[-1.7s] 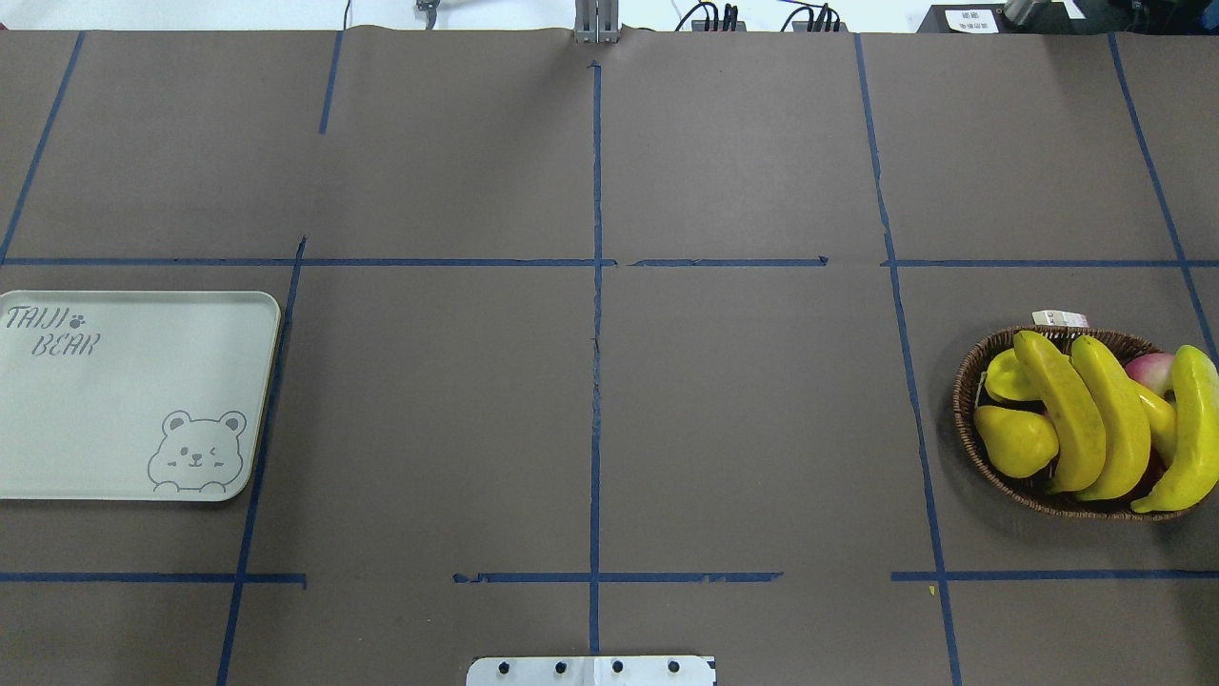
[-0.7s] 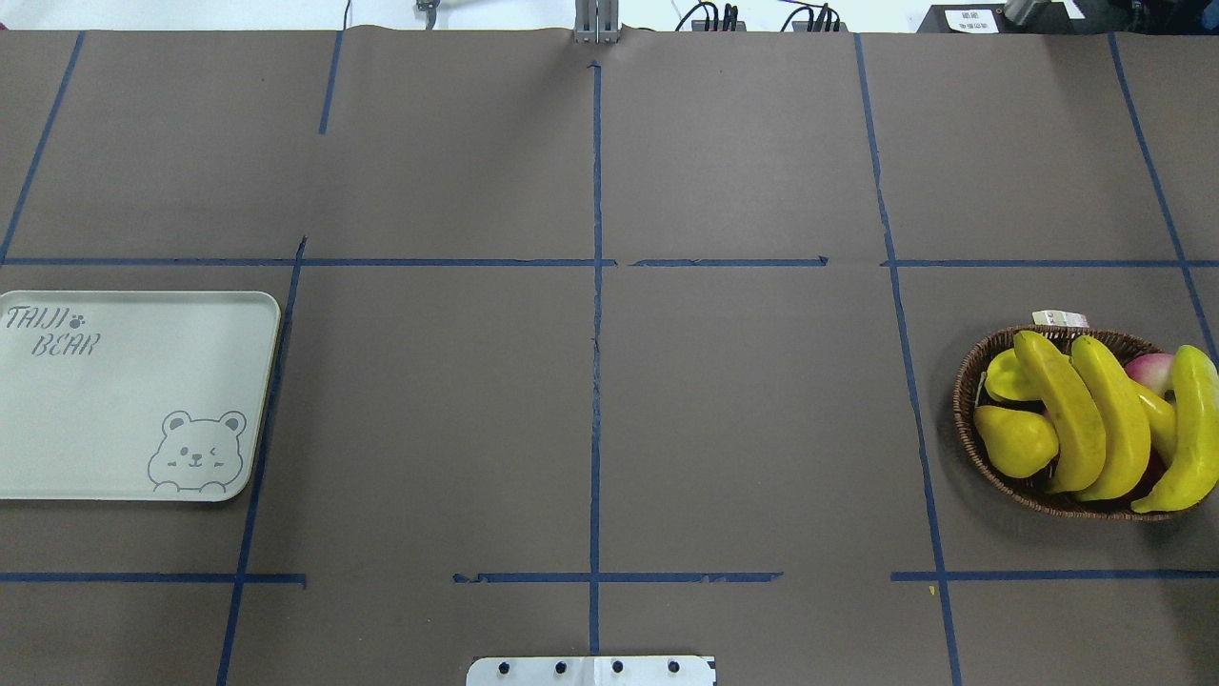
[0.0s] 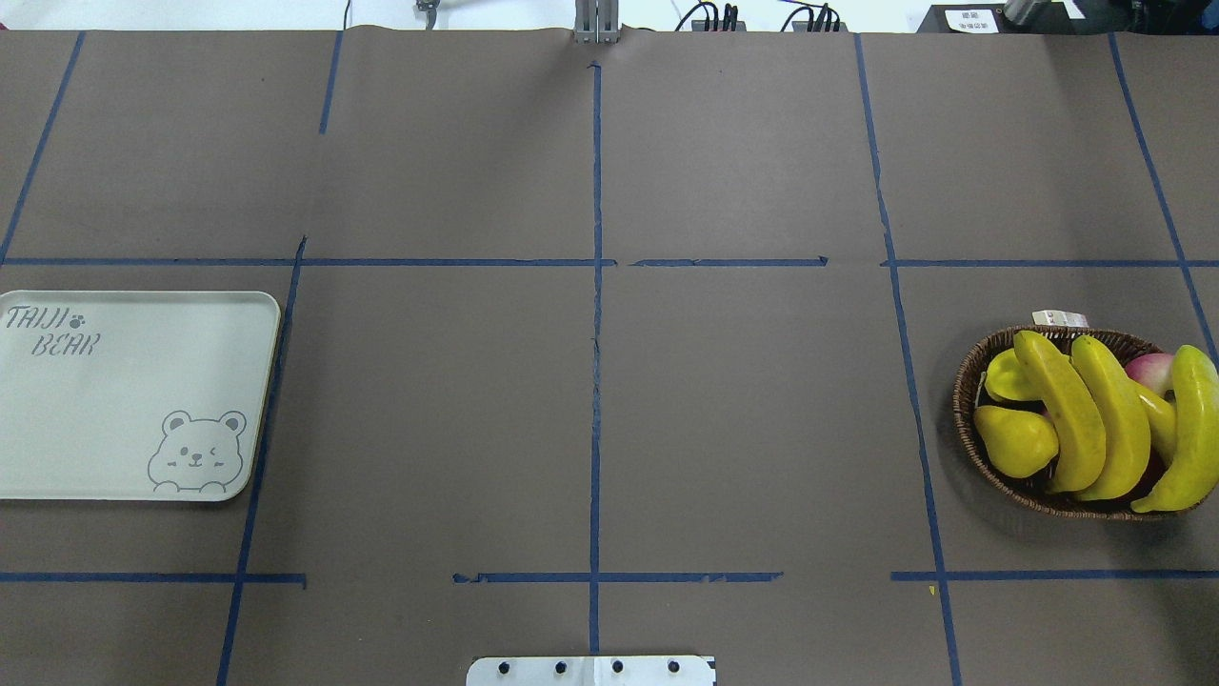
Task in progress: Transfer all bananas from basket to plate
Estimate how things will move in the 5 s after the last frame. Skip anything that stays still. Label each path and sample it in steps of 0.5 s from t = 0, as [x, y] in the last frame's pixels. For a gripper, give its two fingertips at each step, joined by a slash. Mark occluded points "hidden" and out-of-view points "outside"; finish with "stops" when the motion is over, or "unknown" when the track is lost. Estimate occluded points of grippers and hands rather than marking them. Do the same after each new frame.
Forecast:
yellow banana: [1192, 433] [1192, 433] [1192, 433] [1192, 433] [1192, 431] [1192, 430] [1192, 427] [1190, 424] [1190, 419] [1188, 405] [1146, 378]
robot's right gripper: outside outside outside [1189, 425]/outside [1160, 454]/outside [1165, 468]/outside [1173, 475]/[1216, 485] [1173, 471]/[1211, 479] [1196, 483]/outside [1192, 456]/outside [1079, 389]/[1108, 392]

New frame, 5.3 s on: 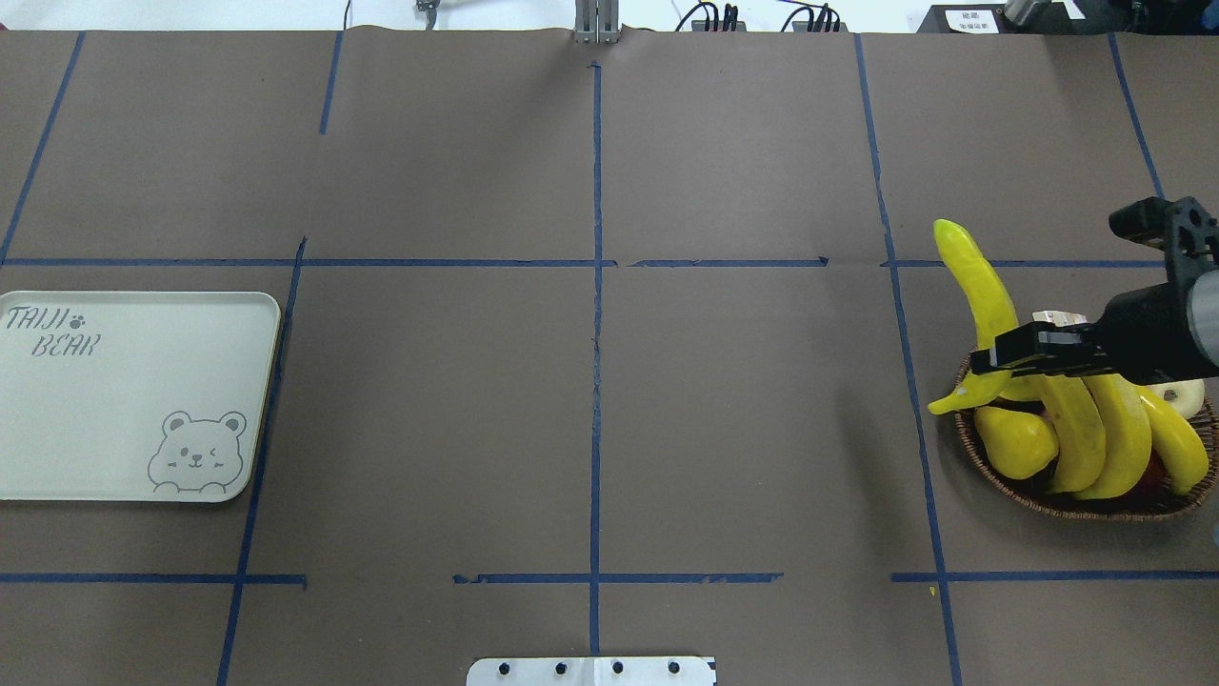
yellow banana: [987, 320] [866, 317] [775, 328] [689, 342] [626, 351] [609, 354] [594, 356] [594, 357] [591, 358] [585, 356] [576, 351]
robot's left gripper: outside [69, 238]/[131, 238] [244, 257]/[310, 236] [392, 281]/[464, 253] [488, 290]/[562, 259] [527, 305]/[600, 273] [553, 314]/[619, 283] [577, 317]/[610, 302] [579, 317]/[607, 304] [575, 314]/[603, 301] [568, 313]/[597, 300]
robot's right gripper: [974, 364]/[1001, 367] [853, 358]/[880, 364] [729, 357]/[760, 363] [645, 393]/[679, 398] [597, 407]/[631, 411] [580, 405]/[614, 409] [570, 407]/[605, 411] [569, 407]/[604, 411] [569, 405]/[606, 410] [552, 401]/[633, 411] [552, 399]/[635, 410]

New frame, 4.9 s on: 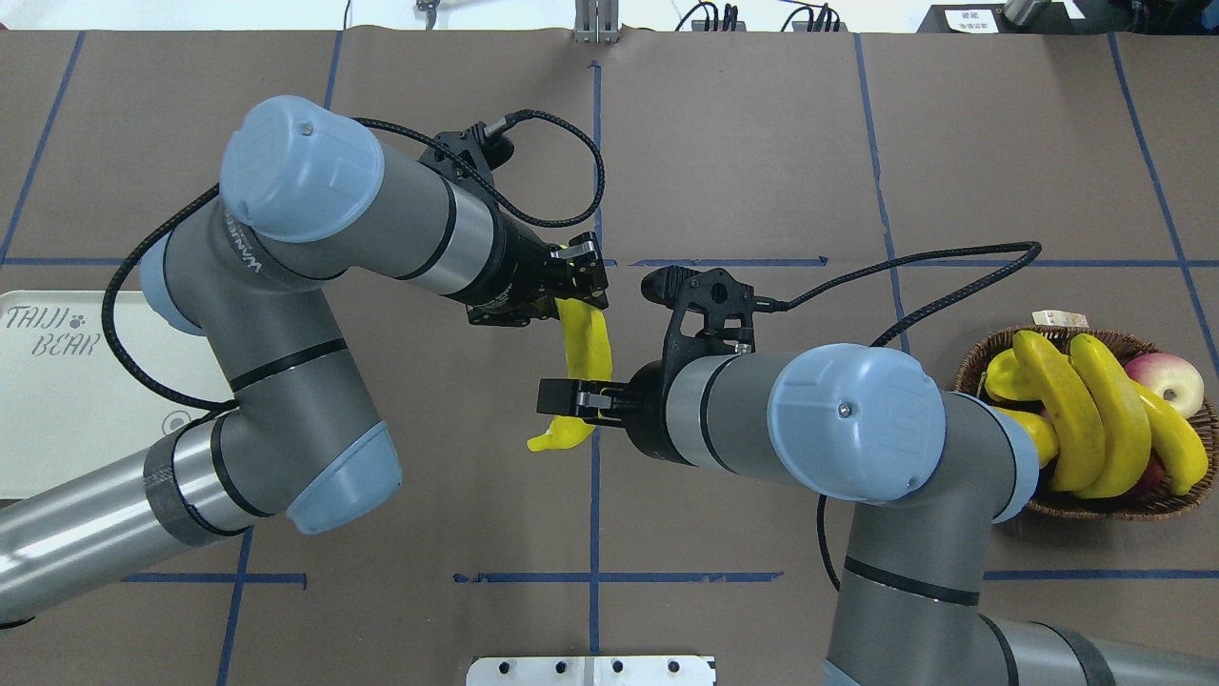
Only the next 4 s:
yellow banana: [583, 356] [542, 324] [406, 319] [266, 321] [166, 336] [66, 351] [4, 376] stops
robot's left gripper: [571, 314]/[599, 301] [537, 287]/[564, 274] [418, 273]/[445, 263] [255, 272]/[287, 263] [61, 271]/[98, 262] outside/[11, 299] outside/[2, 324] outside/[11, 327] outside/[21, 322]
robot's right gripper: [552, 400]/[635, 410] [575, 399]/[662, 411] [641, 380]/[727, 393] [739, 363]/[825, 362] [902, 336]/[984, 323] [1044, 327]/[1123, 305] [1068, 331]/[1146, 308] stops

